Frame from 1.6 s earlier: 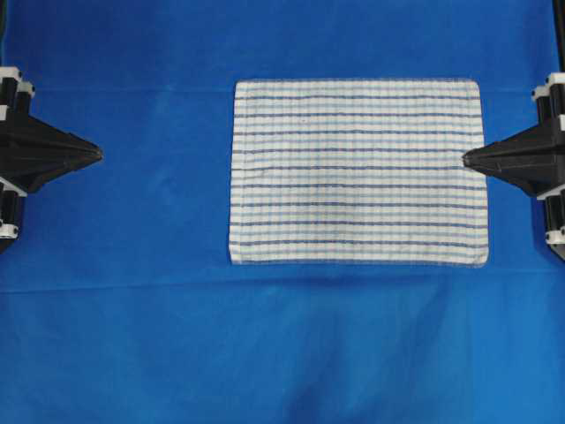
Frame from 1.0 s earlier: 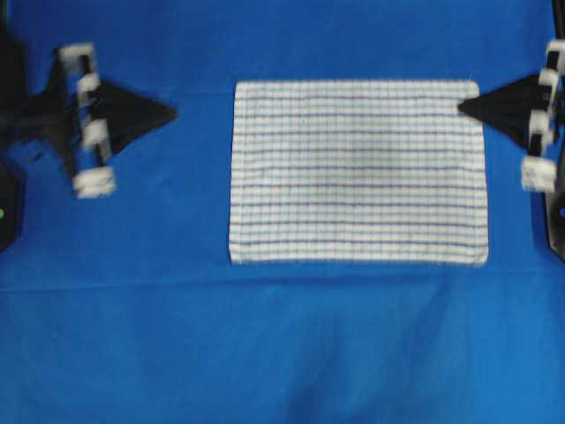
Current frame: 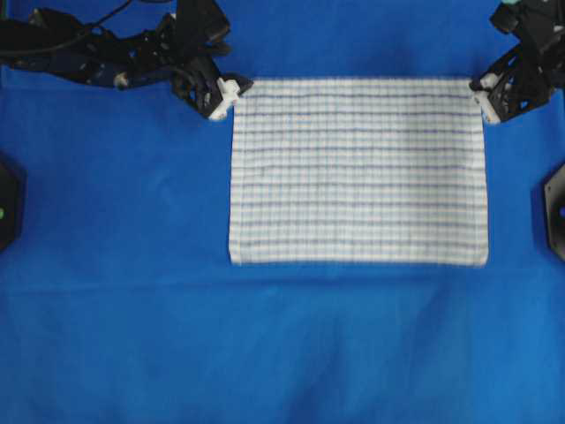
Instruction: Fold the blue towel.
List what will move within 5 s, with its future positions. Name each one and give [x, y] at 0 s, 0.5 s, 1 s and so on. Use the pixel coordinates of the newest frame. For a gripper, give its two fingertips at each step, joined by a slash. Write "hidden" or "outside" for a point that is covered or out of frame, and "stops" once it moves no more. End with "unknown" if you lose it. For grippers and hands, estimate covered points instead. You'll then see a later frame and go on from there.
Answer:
blue-striped white towel: [358, 171] [359, 169] [359, 166] [360, 161] [359, 181] [360, 201] [361, 209] stops
robot's left gripper: [233, 46]/[257, 86] [242, 54]/[259, 81] [249, 76]/[251, 80] [249, 68]/[251, 72] [248, 101]/[250, 106] [246, 189]/[247, 194] [242, 229]/[242, 235] [243, 232]/[243, 238] [244, 193]/[244, 246] [238, 151]/[243, 200] [233, 139]/[240, 185]
robot's right gripper: [466, 91]/[499, 62] [456, 87]/[483, 65] [463, 82]/[476, 71] [473, 61]/[487, 50] [472, 111]/[484, 100] [479, 180]/[487, 166] [480, 224]/[487, 209] [480, 235]/[486, 219] [473, 242]/[487, 197] [473, 181]/[499, 142] [462, 177]/[488, 139]

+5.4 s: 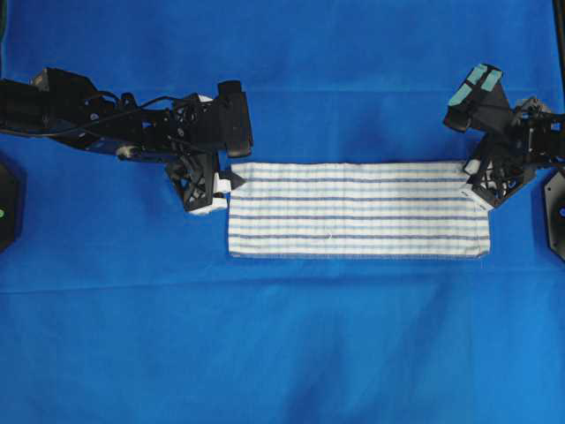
blue-striped white towel: [358, 210] [359, 208] [356, 181] [364, 167] [374, 159] [376, 158] [423, 159] [396, 167] [362, 165] [355, 166] [347, 167]
robot's left gripper: [240, 147]/[244, 182] [241, 174]/[242, 179] [234, 152]/[235, 158] [246, 164]/[246, 171] [302, 241]/[301, 248] [368, 268]/[366, 275] [431, 278]/[429, 286] [396, 277]/[395, 283] [336, 271]/[336, 278] [332, 257]/[330, 292] [284, 204]/[280, 262]
robot's right gripper: [461, 178]/[483, 145] [466, 166]/[475, 153] [474, 140]/[484, 126] [475, 137]/[484, 122] [432, 68]/[443, 53] [383, 24]/[394, 9] [425, 23]/[438, 8] [377, 35]/[387, 21] [333, 40]/[342, 26] [322, 57]/[347, 18] [349, 67]/[374, 22]

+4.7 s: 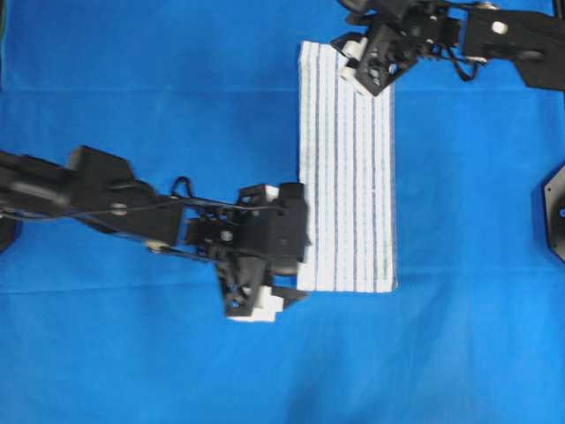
blue-striped white towel: [347, 167] [347, 167] [347, 167] [347, 167] [347, 167] [347, 167] [347, 164] [348, 161] [349, 158] [348, 181] [348, 203]
robot's left gripper: [314, 240]/[309, 297] [266, 162]/[267, 220] [220, 118]/[224, 177] [253, 79]/[265, 139] [284, 25]/[308, 72] [303, 34]/[326, 77] [307, 58]/[309, 62] [309, 55]/[310, 58] [311, 45]/[313, 48] [307, 87]/[308, 91] [310, 178]/[310, 182]
robot's right gripper: [326, 53]/[352, 12] [372, 95]/[393, 46] [413, 136]/[426, 84] [406, 101]/[429, 50] [387, 62]/[418, 23] [377, 67]/[406, 33] [377, 62]/[388, 49] [382, 57]/[393, 45] [385, 49]/[396, 36] [384, 93]/[393, 77] [391, 178]/[396, 159]

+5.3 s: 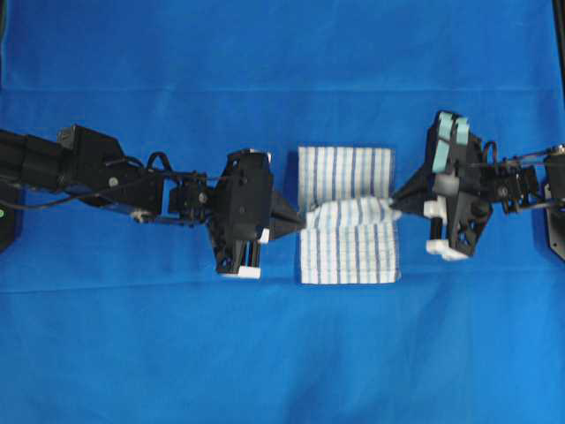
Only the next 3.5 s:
robot's left gripper: [306, 220]/[305, 224] [303, 237]/[302, 241] [305, 229]/[301, 260] [295, 219]/[288, 259] [243, 198]/[234, 244] [147, 166]/[140, 215] [84, 152]/[79, 199] [81, 152]/[76, 199]
robot's right gripper: [392, 212]/[394, 192] [389, 237]/[390, 217] [387, 247]/[388, 226] [393, 258]/[396, 208] [439, 222]/[441, 164] [486, 194]/[490, 134] [493, 201]/[494, 144] [490, 197]/[492, 141]

